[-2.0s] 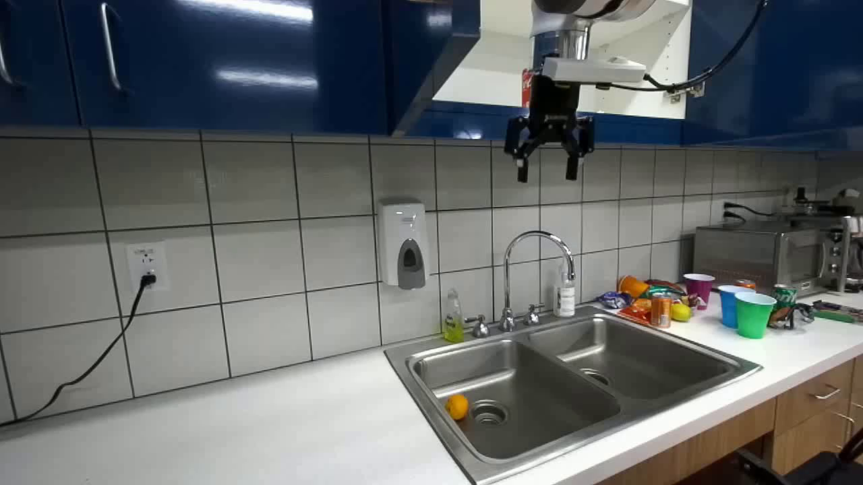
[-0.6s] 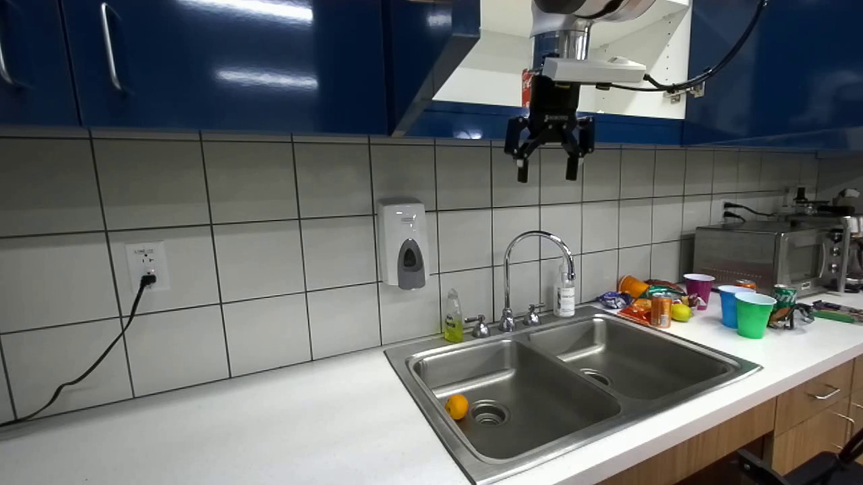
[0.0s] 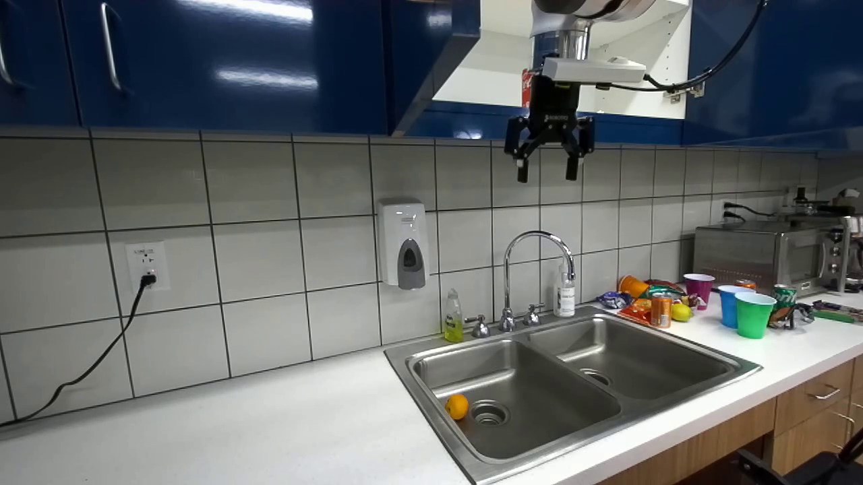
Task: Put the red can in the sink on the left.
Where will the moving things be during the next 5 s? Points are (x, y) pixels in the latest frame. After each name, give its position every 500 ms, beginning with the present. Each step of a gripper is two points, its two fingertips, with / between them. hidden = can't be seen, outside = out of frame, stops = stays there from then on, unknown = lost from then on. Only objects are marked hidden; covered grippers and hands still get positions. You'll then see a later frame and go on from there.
gripper: (569, 179)/(525, 182) (569, 180)/(525, 182) (569, 175)/(525, 178) (574, 155)/(531, 157) (593, 130)/(548, 133) (617, 123)/(570, 125) (632, 115)/(584, 118) (627, 102)/(581, 105) (616, 87)/(572, 91) (602, 75)/(560, 79) (591, 73)/(552, 76)

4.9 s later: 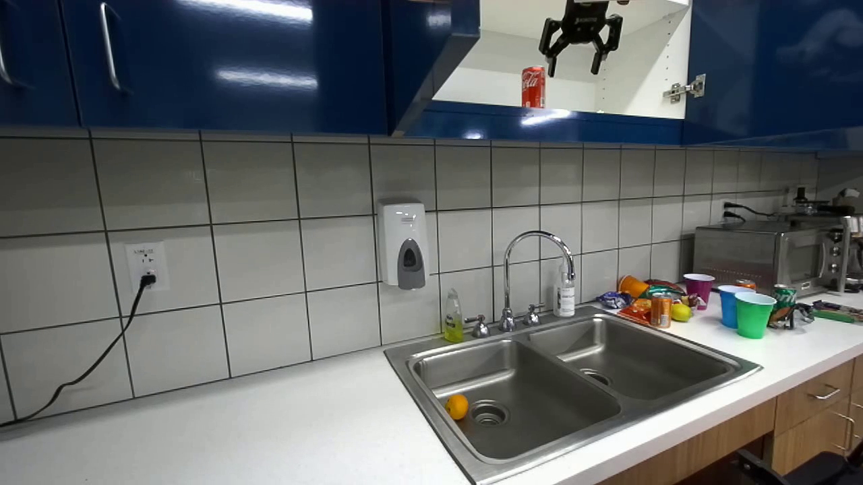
gripper: (593, 72)/(554, 76) (583, 76)/(545, 80) (570, 81)/(534, 85) (560, 86)/(525, 90) (554, 88)/(520, 92) (551, 89)/(518, 92) (549, 89)/(515, 92) (548, 90)/(514, 93) (540, 94)/(518, 96) stops

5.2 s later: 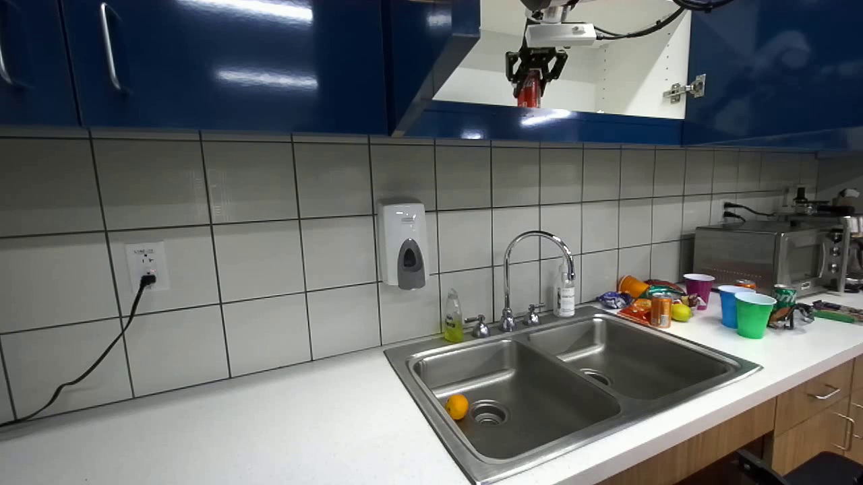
red soda can: (530, 89) (527, 89) (526, 85) (528, 81) (532, 79) (536, 76) (539, 75) (547, 72) (556, 68) (563, 68) (569, 73)
gripper: (540, 94)/(518, 96) (538, 94)/(516, 96) (537, 89)/(515, 90) (539, 85)/(517, 87) (543, 81)/(520, 83) (545, 78)/(522, 80) (549, 77)/(525, 79) (557, 76)/(532, 78) (567, 71)/(541, 73) (576, 69)/(549, 71) (582, 74)/(554, 76)

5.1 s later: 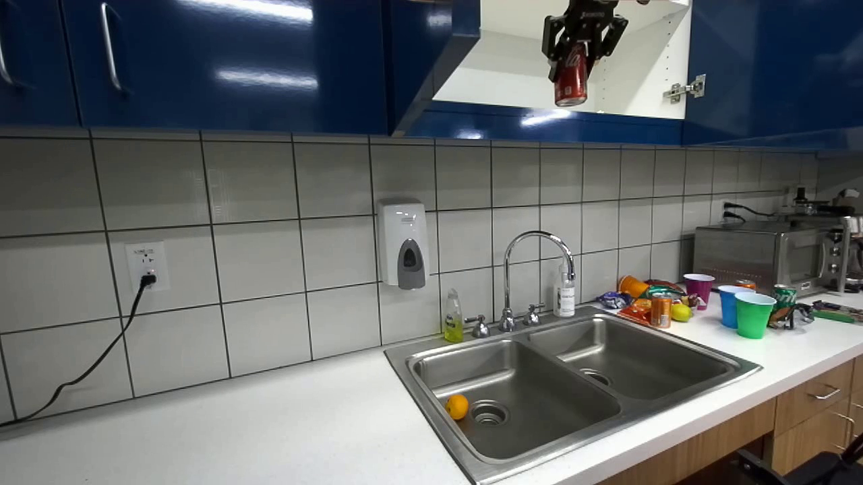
red soda can: (570, 74) (570, 84) (570, 93) (573, 101) (575, 113) (572, 129) (567, 147) (557, 170) (547, 188) (540, 205) (534, 223)
gripper: (582, 77)/(554, 80) (580, 91)/(553, 94) (579, 97)/(552, 101) (583, 105)/(556, 108) (586, 117)/(558, 120) (585, 131)/(557, 134) (578, 149)/(551, 152) (566, 174)/(540, 177) (556, 190)/(531, 194) (547, 205)/(523, 209) (539, 224)/(516, 227)

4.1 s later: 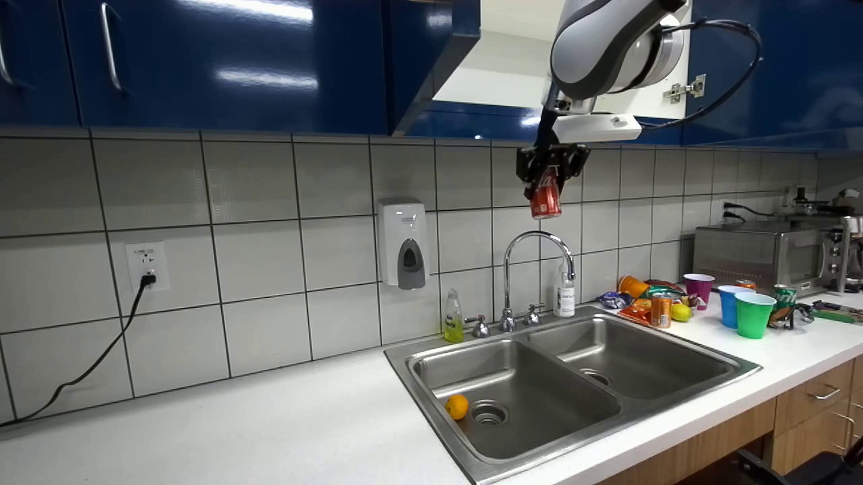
red soda can: (545, 193) (538, 210) (532, 228) (526, 245) (523, 264) (520, 284) (518, 302) (518, 311) (518, 312) (518, 313) (519, 320)
gripper: (554, 194)/(529, 198) (545, 209)/(521, 213) (537, 229)/(514, 233) (533, 244)/(511, 248) (530, 262)/(508, 267) (525, 281)/(504, 287) (524, 296)/(504, 303) (523, 307)/(504, 314) stops

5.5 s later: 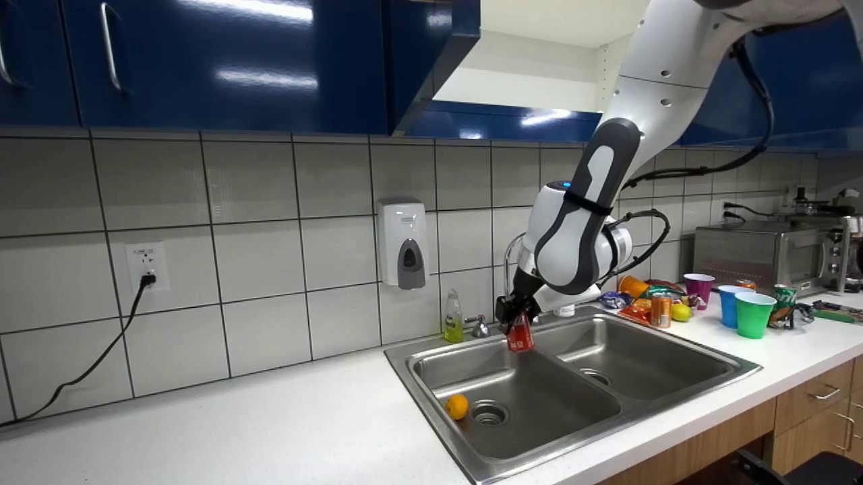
red soda can: (519, 333) (519, 343) (519, 354) (519, 366) (517, 376) (515, 386) (514, 395) (515, 404) (516, 412) (515, 418) (511, 419)
gripper: (524, 325)/(505, 332) (525, 336)/(507, 344) (523, 344)/(505, 352) (525, 358)/(506, 365) (523, 372)/(504, 380) (520, 377)/(501, 384) (523, 388)/(504, 395) (524, 395)/(506, 403) (524, 402)/(505, 410) (522, 406)/(504, 414) (518, 406)/(500, 414)

